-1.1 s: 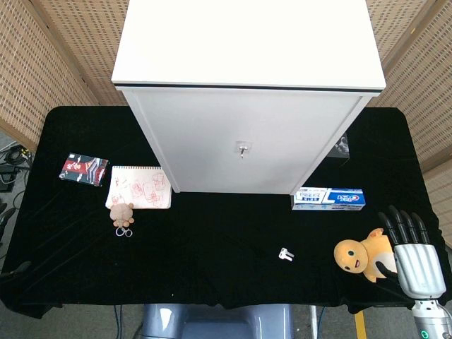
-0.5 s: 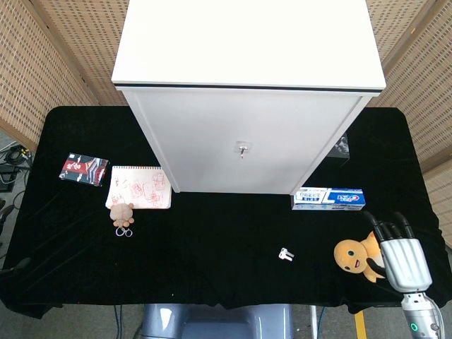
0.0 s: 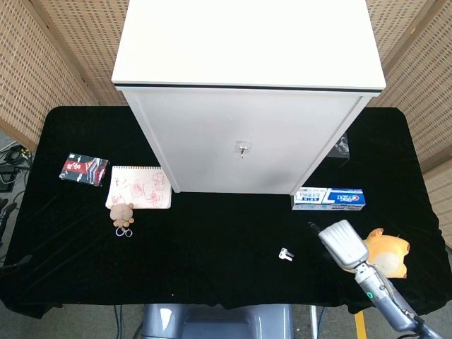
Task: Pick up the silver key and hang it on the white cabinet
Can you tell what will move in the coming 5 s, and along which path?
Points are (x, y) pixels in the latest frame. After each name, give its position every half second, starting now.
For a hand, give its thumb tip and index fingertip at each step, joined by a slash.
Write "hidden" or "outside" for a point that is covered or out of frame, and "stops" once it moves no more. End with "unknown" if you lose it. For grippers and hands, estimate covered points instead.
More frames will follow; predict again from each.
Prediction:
right robot hand: (324, 254)/(309, 224) (287, 256)/(281, 241) (285, 258)/(278, 249) (284, 258)/(278, 250) (284, 258)/(280, 252) (284, 258)/(280, 252) (282, 257)/(279, 252) (278, 254)/(274, 250) (261, 240)/(254, 235) (242, 222)/(235, 217) (222, 203)/(216, 197)

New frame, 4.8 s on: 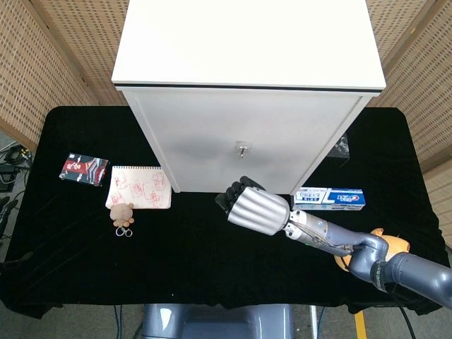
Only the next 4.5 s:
right robot hand: (226, 210)/(220, 203) (216, 194)/(210, 187) (217, 175)/(212, 169) (223, 171)/(217, 165) (232, 169)/(227, 164) (239, 169)/(234, 164) (242, 169)/(237, 164) (246, 175)/(240, 165) (296, 189)/(286, 172) (344, 201)/(331, 178)

